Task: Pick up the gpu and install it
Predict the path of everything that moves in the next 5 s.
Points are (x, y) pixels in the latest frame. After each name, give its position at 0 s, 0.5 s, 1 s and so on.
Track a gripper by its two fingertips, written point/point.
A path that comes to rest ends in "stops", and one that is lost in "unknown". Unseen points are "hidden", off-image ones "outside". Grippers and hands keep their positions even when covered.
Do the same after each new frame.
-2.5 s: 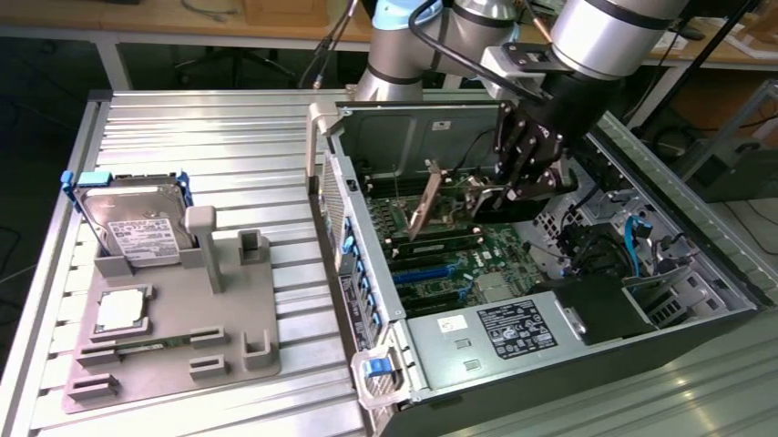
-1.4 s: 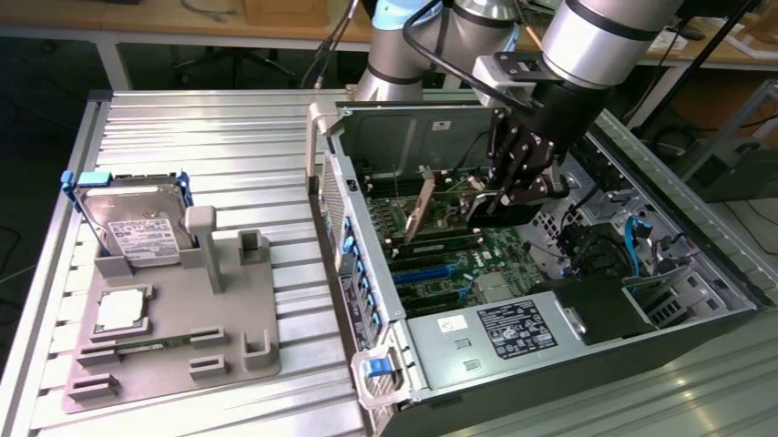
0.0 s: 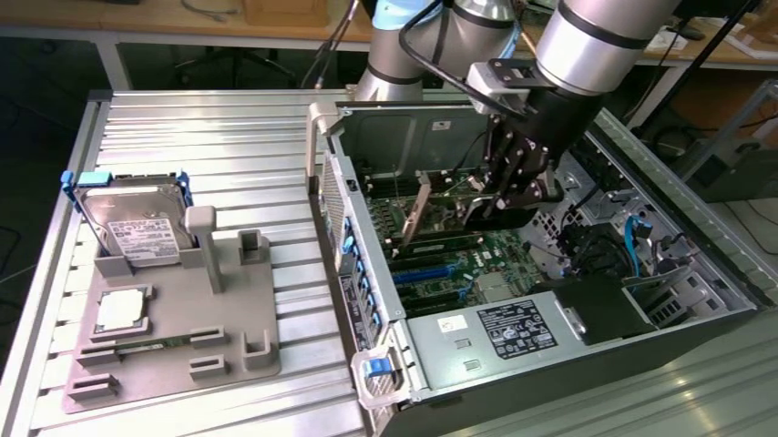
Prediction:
graphics card: (470, 212) (464, 220) (457, 228) (452, 232) (447, 237) (442, 242) (440, 245) (437, 247) (435, 249) (434, 251) (432, 255)
gripper: (487, 200)/(492, 212) (483, 206)/(488, 217) (472, 215)/(477, 226) (464, 220)/(469, 231) (457, 225)/(462, 236) (453, 229)/(457, 241) (450, 233)/(455, 244) (450, 233)/(455, 244) (447, 237)/(452, 248) (442, 241)/(447, 252) (438, 244)/(442, 255)

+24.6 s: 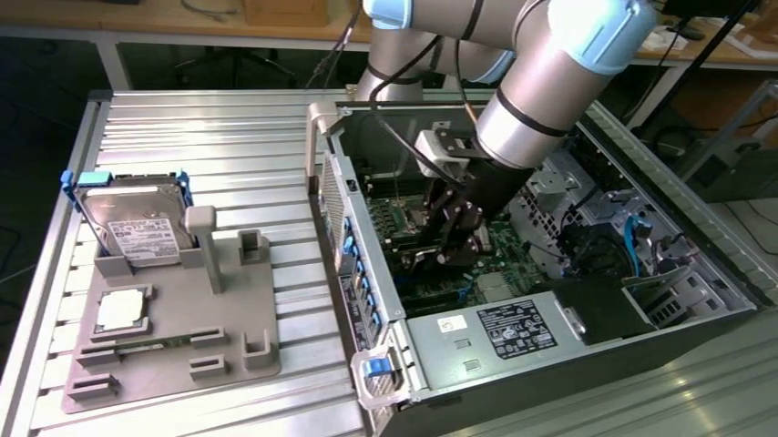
gripper: (424, 242)/(432, 265) (425, 240)/(434, 262) (427, 246)/(431, 256) (428, 248)/(430, 254) (428, 246)/(431, 252) (432, 238)/(432, 239) (442, 237)/(443, 237) (444, 239)/(444, 240) stops

